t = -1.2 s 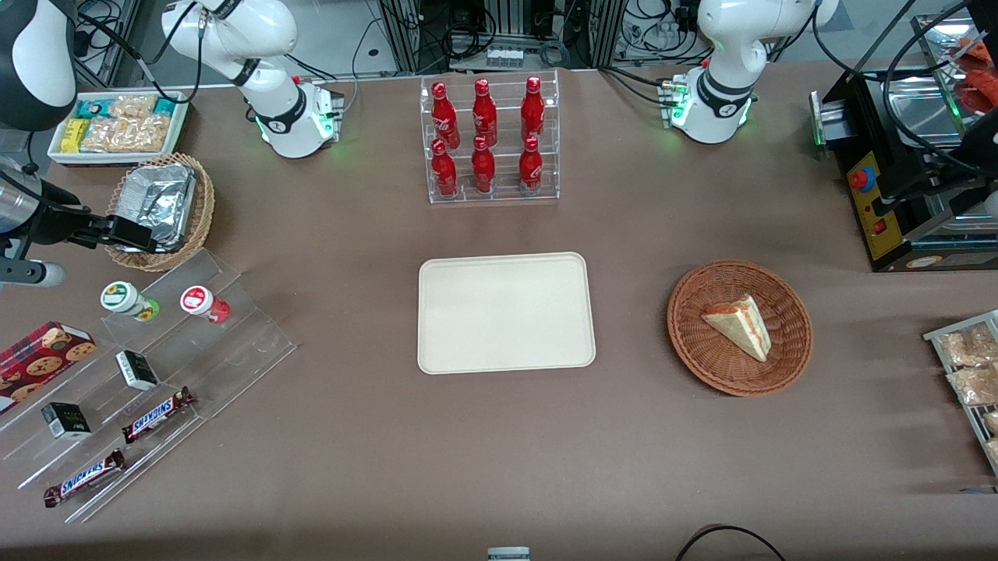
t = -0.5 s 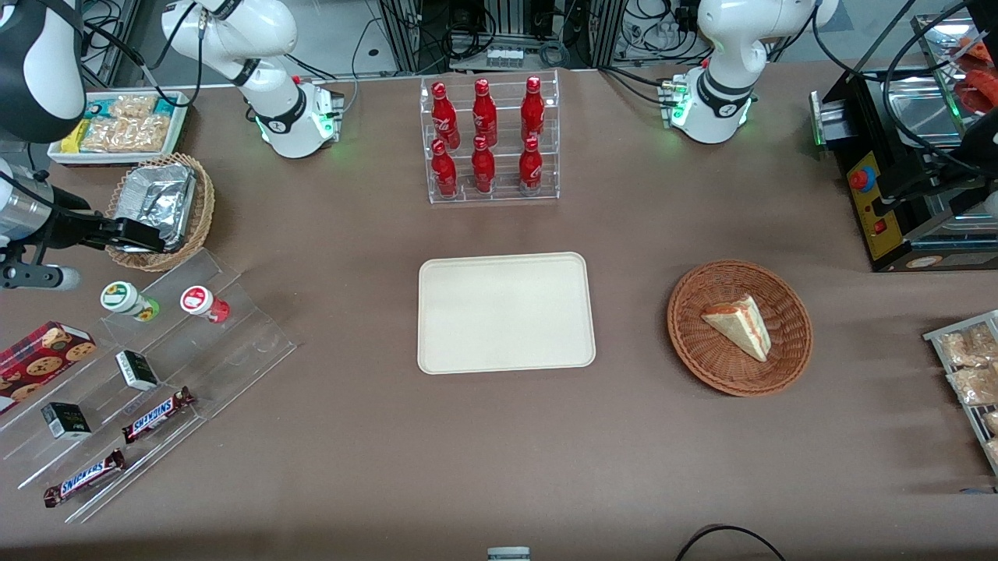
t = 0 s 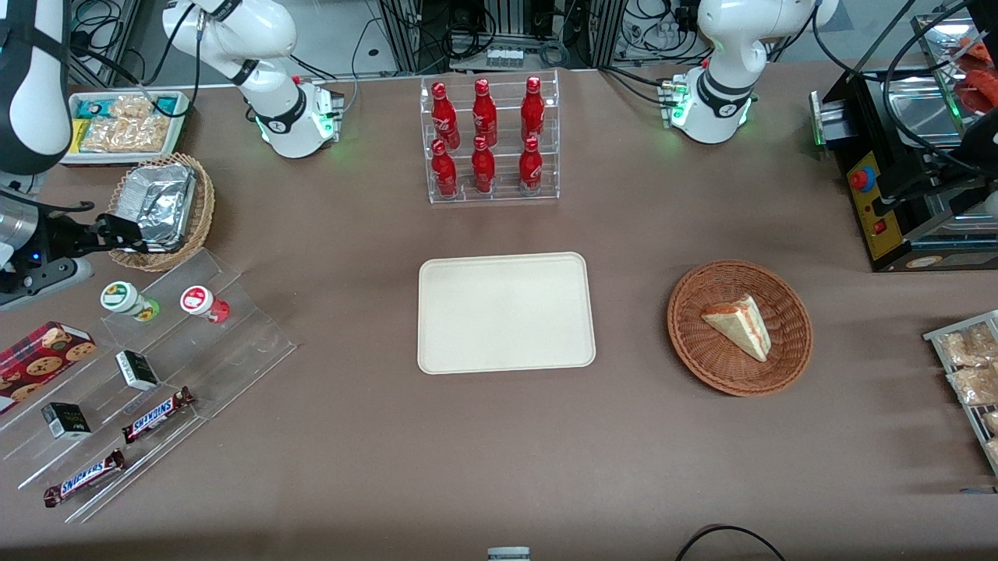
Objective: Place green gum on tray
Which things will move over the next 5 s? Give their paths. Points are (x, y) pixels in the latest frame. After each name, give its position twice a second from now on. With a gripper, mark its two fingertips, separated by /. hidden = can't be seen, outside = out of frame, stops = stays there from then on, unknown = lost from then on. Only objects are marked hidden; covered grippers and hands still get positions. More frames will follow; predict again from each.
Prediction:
green gum bottle with white lid: (129, 301) (129, 301) (129, 301) (129, 301) (128, 302) (125, 304) (127, 305) (183, 305) (263, 306) (317, 307) hidden
gripper: (95, 270)/(146, 250) (85, 290)/(130, 258) (87, 299)/(130, 268) (95, 309)/(136, 278) (106, 309)/(144, 280) (116, 308)/(140, 289) (108, 312)/(134, 292) (157, 310)/(185, 293) (249, 303)/(276, 290) (331, 304)/(359, 296) (407, 308)/(434, 304)

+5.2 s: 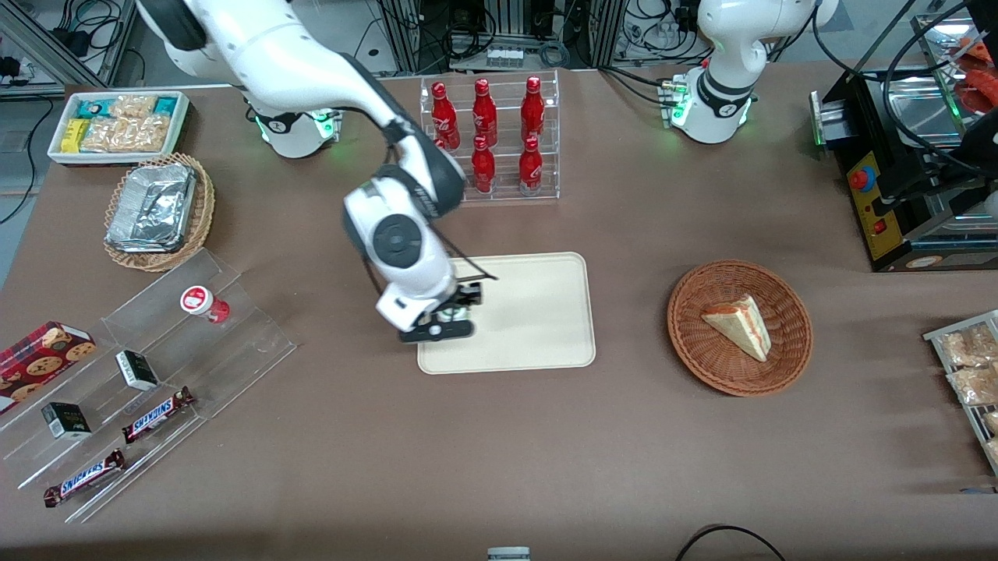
gripper: (439, 310)/(465, 307) (483, 305)/(509, 304) (484, 308)/(509, 307) (481, 310)/(511, 308) (474, 313)/(515, 309) (474, 315)/(515, 311) (446, 304)/(491, 297) (398, 302)/(446, 292) (347, 314)/(397, 304) (251, 325)/(302, 322) (178, 312)/(228, 313)

